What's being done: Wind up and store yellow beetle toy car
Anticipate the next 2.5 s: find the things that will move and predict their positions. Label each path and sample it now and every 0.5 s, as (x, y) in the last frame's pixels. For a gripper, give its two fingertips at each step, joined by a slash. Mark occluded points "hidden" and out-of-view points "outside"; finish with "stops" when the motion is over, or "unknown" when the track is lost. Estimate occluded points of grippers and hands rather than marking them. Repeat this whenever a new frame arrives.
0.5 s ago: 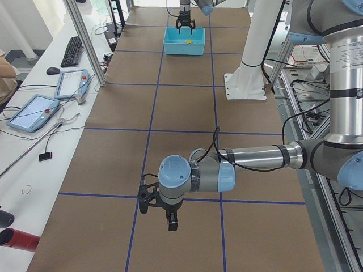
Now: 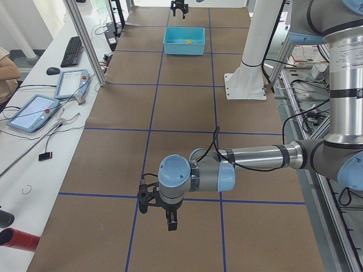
robot's right gripper: (184, 20)/(176, 18) (180, 9)/(178, 5) (183, 7)/(184, 3) stops

